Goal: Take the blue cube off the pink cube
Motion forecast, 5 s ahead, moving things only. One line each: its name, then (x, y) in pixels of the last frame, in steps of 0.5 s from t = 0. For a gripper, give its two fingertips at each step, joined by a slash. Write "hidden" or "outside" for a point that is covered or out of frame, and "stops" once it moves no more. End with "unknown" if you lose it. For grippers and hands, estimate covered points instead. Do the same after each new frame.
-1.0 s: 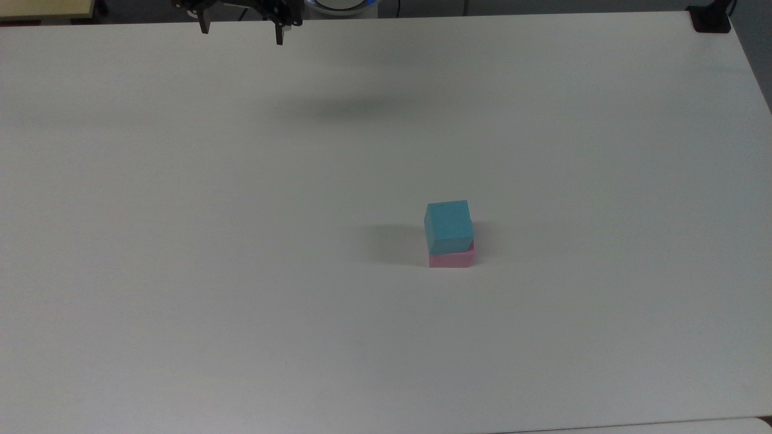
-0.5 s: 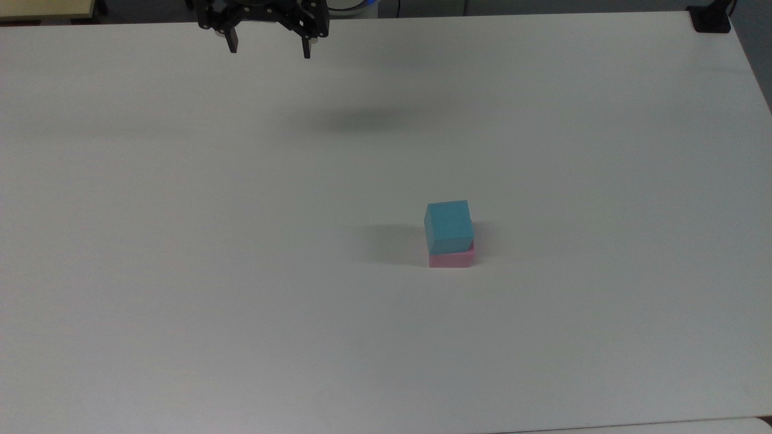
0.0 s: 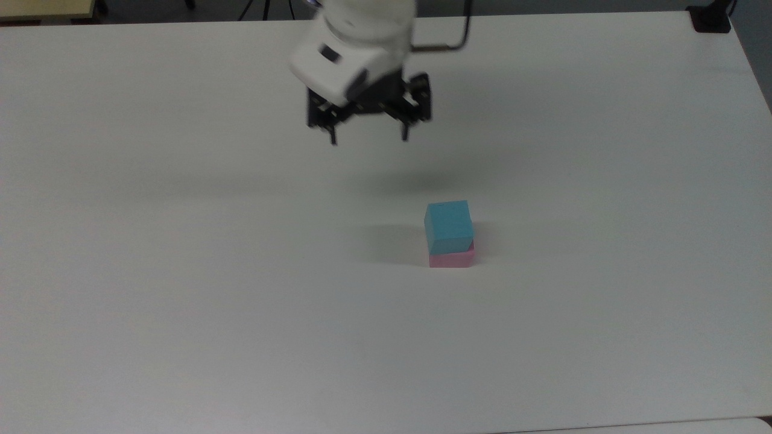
blue cube: (449, 228) (449, 228) (449, 228) (450, 232) (325, 213) (300, 239) (303, 253) stops
gripper: (338, 139)/(403, 137) (417, 207)/(476, 202) (422, 220)/(478, 216) (433, 232)/(469, 232) (306, 204)/(345, 204) (279, 240)/(314, 239) (278, 256)/(320, 255) (245, 167)/(310, 173) (238, 19)/(307, 26) stops

